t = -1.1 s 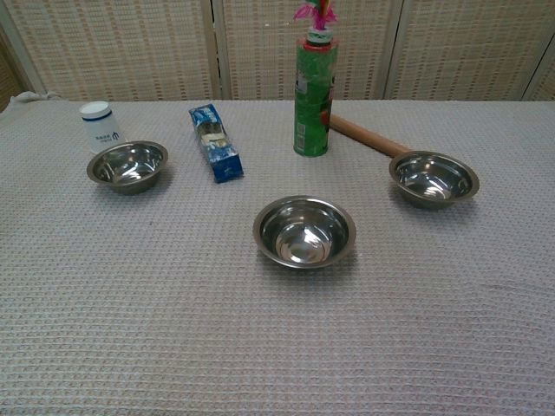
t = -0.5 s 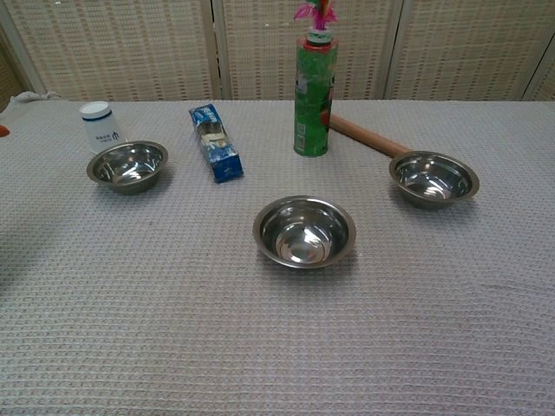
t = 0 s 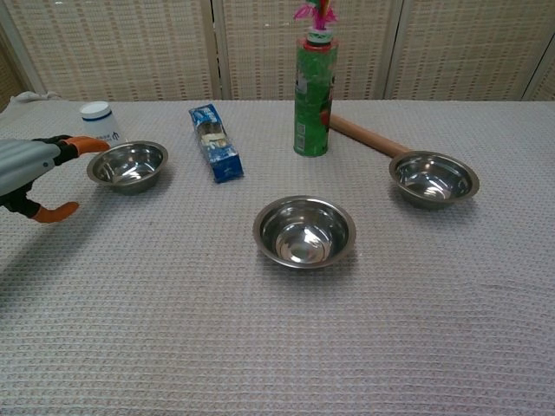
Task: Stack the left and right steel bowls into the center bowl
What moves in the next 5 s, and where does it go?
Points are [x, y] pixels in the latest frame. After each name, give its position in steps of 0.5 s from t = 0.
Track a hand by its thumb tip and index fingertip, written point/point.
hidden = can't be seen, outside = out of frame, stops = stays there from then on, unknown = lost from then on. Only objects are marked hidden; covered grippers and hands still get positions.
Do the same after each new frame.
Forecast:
steel bowl: [127, 167] [127, 167] [129, 163] [153, 150] [215, 160] [281, 207] [304, 229] stops
steel bowl: [434, 179] [434, 179] [434, 179] [434, 179] [434, 179] [434, 179] [434, 179] [434, 179] [433, 179] [431, 178] [414, 167]
left robot hand: [78, 205]/[108, 147] [104, 197]/[121, 175] [114, 182]/[115, 177] [130, 169]/[130, 166] [186, 182]/[192, 174] [248, 222]/[266, 201] [244, 239]/[286, 167] [155, 239]/[199, 170] [89, 218]/[129, 149] [75, 206]/[112, 135] [60, 195]/[95, 123]
right robot hand: outside outside outside outside outside outside outside outside [489, 202]/[462, 164] [448, 200]/[445, 194] [431, 192]/[430, 187]

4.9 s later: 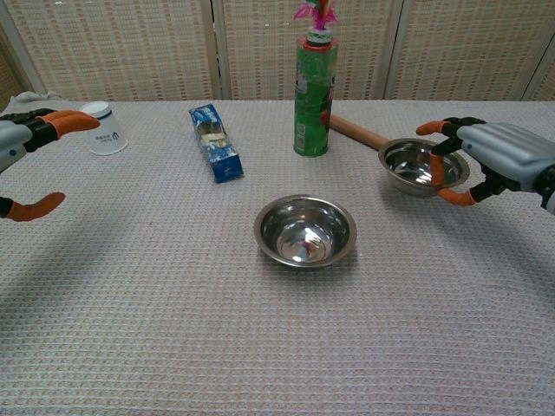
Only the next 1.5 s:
steel bowl: [423, 167] [357, 168] [314, 216] [305, 229]
left robot hand: [64, 195]/[99, 124] [34, 192]/[67, 118] [13, 186]/[44, 110] [2, 200]/[14, 126]
right robot hand: [438, 191]/[437, 185] [383, 200]/[382, 194] [349, 237]/[330, 224] [437, 244]/[388, 158]

